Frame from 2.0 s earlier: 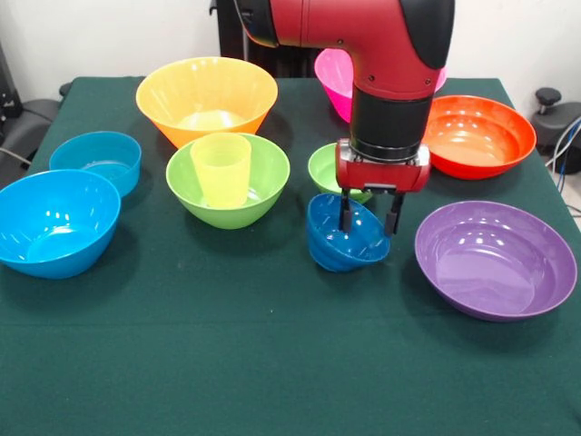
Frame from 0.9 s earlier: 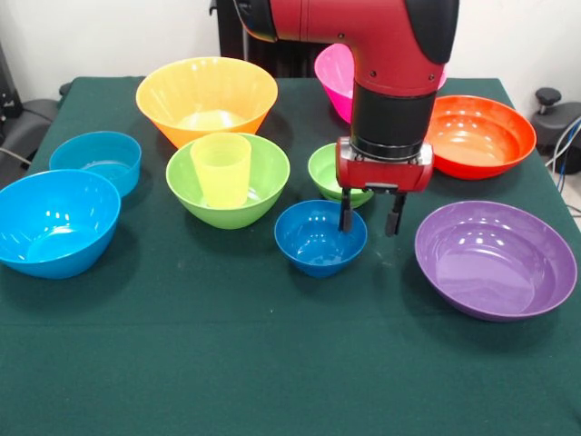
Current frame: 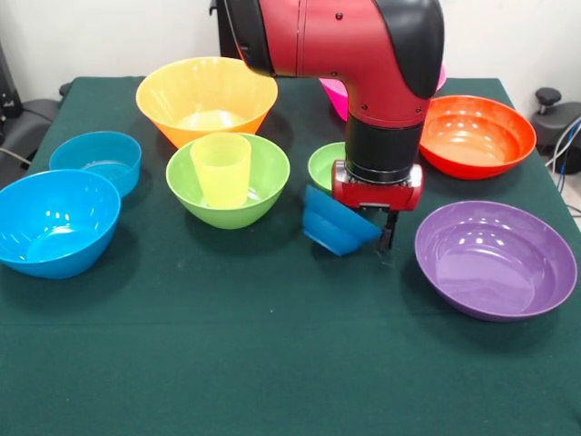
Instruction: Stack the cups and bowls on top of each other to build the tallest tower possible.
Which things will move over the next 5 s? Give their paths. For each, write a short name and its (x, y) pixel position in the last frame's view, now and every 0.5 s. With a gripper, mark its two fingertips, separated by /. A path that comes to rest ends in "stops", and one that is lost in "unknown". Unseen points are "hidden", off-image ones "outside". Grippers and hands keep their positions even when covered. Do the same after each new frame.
small dark blue bowl: (339, 223) (339, 224) (340, 224) (328, 229) (311, 235) (303, 237) (303, 237) (302, 238) (293, 243) (289, 244) (294, 232)
gripper: (382, 247)/(350, 245) (383, 250)/(351, 248) (389, 246)/(356, 244) (386, 243)/(351, 240) (376, 249)/(340, 245) (371, 252)/(336, 248) (367, 255)/(333, 251) (356, 251)/(331, 248) (338, 244)/(338, 244) (338, 241)/(338, 241) (343, 227)/(343, 227)

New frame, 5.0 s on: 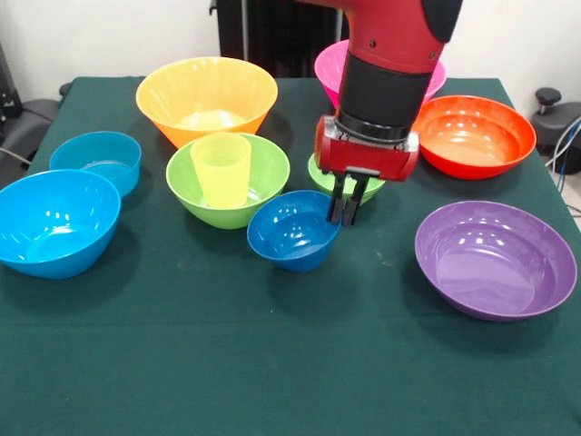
small dark blue bowl: (294, 231) (297, 204) (282, 171) (253, 127) (233, 94) (221, 90) (212, 100) (208, 113) (206, 126) (207, 134) (209, 135)
gripper: (345, 218)/(345, 218) (350, 190)/(350, 190) (329, 149)/(329, 149) (298, 102)/(298, 102) (283, 79)/(283, 79) (266, 85)/(266, 85) (257, 97)/(257, 97) (253, 108)/(253, 108) (252, 125)/(252, 125) (254, 132)/(254, 132) (257, 133)/(257, 133)

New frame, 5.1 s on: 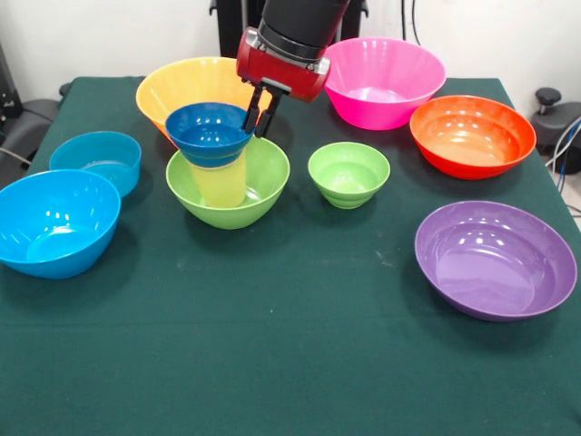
small dark blue bowl: (210, 135) (211, 135) (203, 135) (193, 137) (196, 138) (206, 137) (209, 135) (213, 133) stops
gripper: (257, 133)/(257, 133) (258, 132)/(258, 132) (249, 134)/(249, 134) (240, 141)/(240, 141) (244, 146)/(244, 146) (252, 145)/(252, 145) (255, 140)/(255, 140) (273, 139)/(242, 128) (279, 136)/(247, 125) (287, 134)/(255, 123) (302, 136)/(270, 125)

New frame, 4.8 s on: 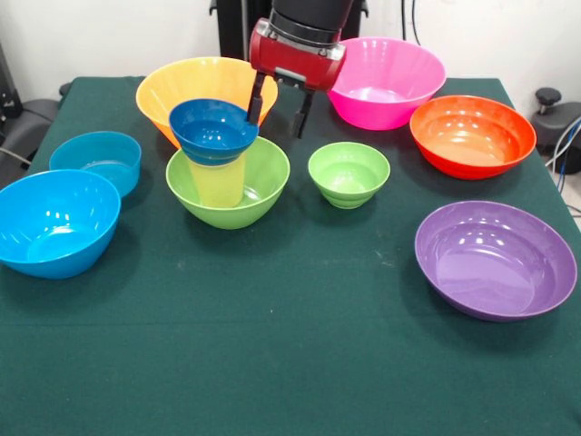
gripper: (293, 135)/(261, 124) (322, 136)/(290, 125) (351, 135)/(319, 124) (353, 135)/(321, 124) (367, 144)/(335, 134) (401, 150)/(369, 142) (454, 152)/(421, 144) (499, 158)/(464, 150) (510, 164)/(477, 155) (488, 161)/(456, 151) (435, 164)/(402, 151)

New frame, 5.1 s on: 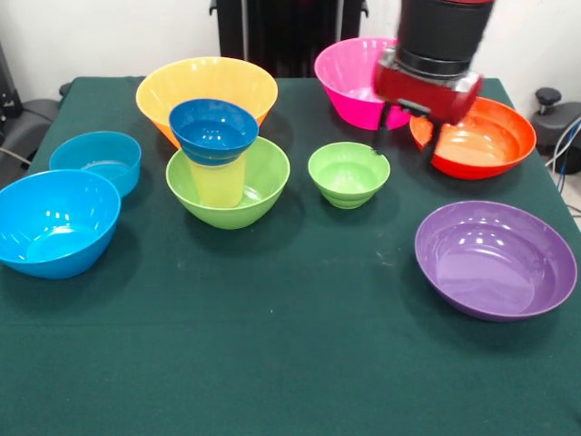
large light blue bowl: (53, 223) (53, 223) (53, 223) (53, 223) (53, 223) (53, 223) (53, 223) (49, 223) (41, 220) stops
gripper: (416, 168)/(383, 155) (320, 190)/(286, 174) (241, 202)/(207, 185) (182, 216)/(147, 198) (134, 221)/(99, 205) (105, 232)/(70, 217) (121, 254)/(87, 241) (136, 261)/(104, 250) (139, 254)/(107, 244) (144, 246)/(111, 237) (136, 229)/(102, 220)

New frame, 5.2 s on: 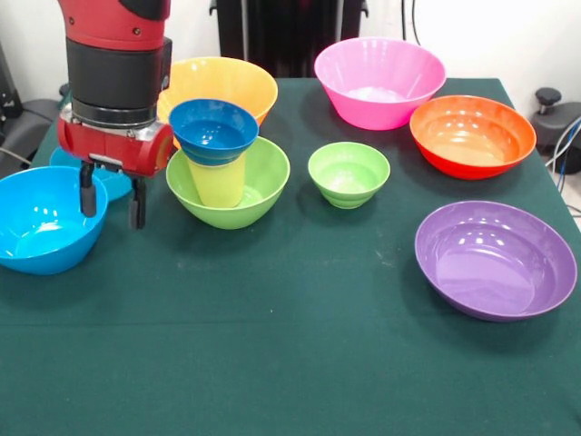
large light blue bowl: (40, 220) (40, 220) (40, 220) (39, 221) (38, 224) (45, 220) (63, 193) (84, 146) (96, 100) (113, 65) (147, 54)
gripper: (132, 225)/(97, 215) (119, 223)/(85, 213) (112, 226)/(80, 217) (100, 233)/(99, 232) (100, 232)/(100, 232) (102, 221)/(102, 221) (115, 184)/(115, 184) (145, 133)/(145, 133) (164, 83)/(164, 83) (179, 38)/(179, 38) (227, 32)/(227, 32)

